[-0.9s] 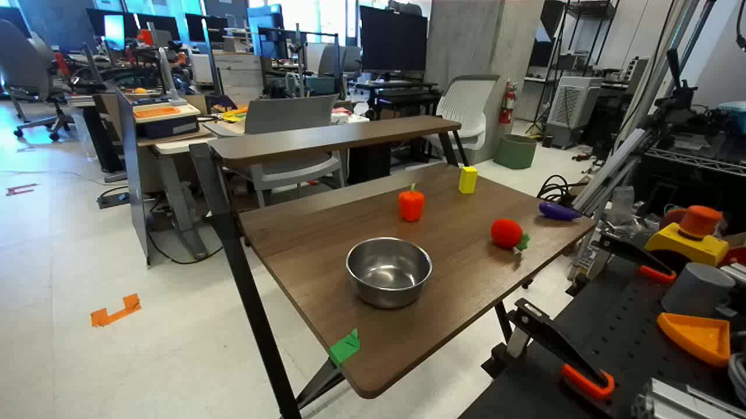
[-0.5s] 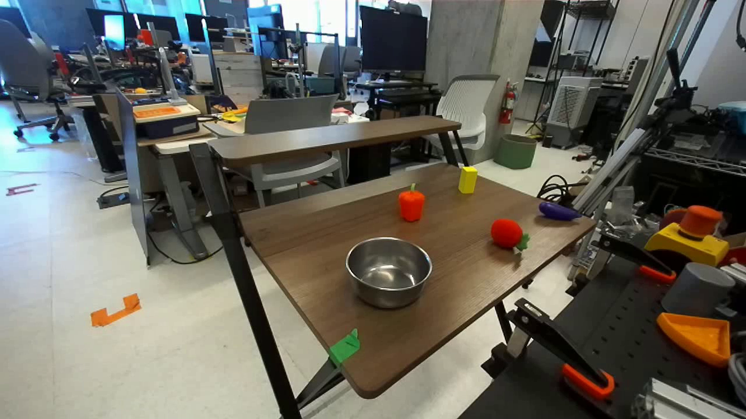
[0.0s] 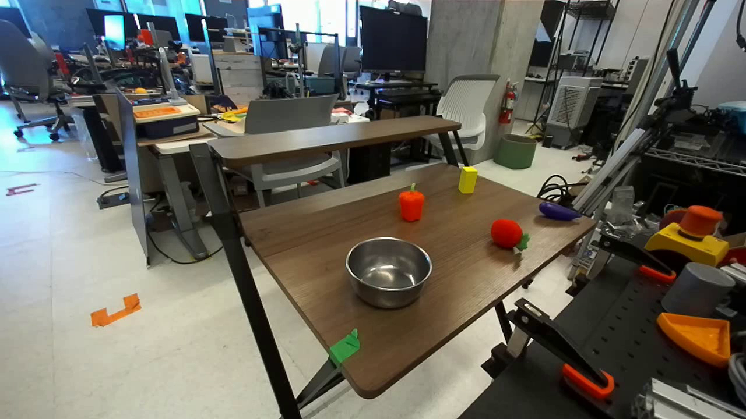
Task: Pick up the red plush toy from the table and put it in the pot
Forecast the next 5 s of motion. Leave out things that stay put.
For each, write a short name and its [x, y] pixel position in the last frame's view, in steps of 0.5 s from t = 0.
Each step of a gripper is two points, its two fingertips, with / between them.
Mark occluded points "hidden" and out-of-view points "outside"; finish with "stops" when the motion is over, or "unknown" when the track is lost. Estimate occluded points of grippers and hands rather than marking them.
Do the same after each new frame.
red plush toy with green leaves: [508, 234] [508, 234] [508, 234] [508, 234] [508, 234] [508, 234] [508, 234] [479, 227] [449, 220] [423, 216] [429, 248]
black robot gripper: outside outside outside [534, 154]/[584, 151] [513, 192]/[559, 186] [491, 221]/[533, 211] [493, 241]/[522, 230] [467, 234]/[490, 223] [441, 227]/[459, 215] [417, 224]/[429, 210] [424, 256]/[434, 240]

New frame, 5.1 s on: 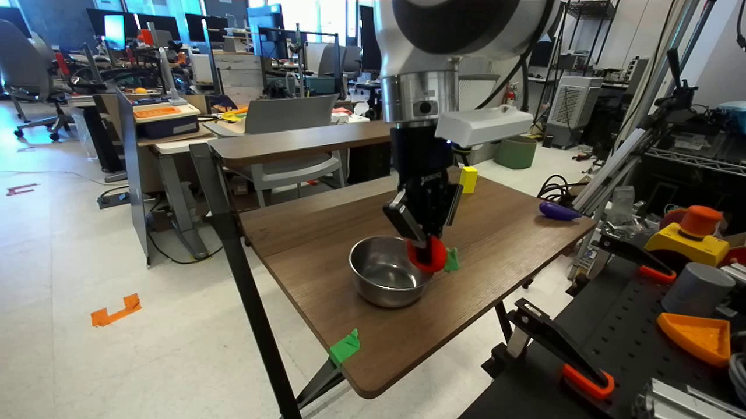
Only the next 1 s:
red plush toy with green leaves: [430, 255] [417, 276] [411, 277]
black robot gripper: [425, 262]/[435, 246] [416, 276]/[439, 258] [394, 267]/[438, 244]

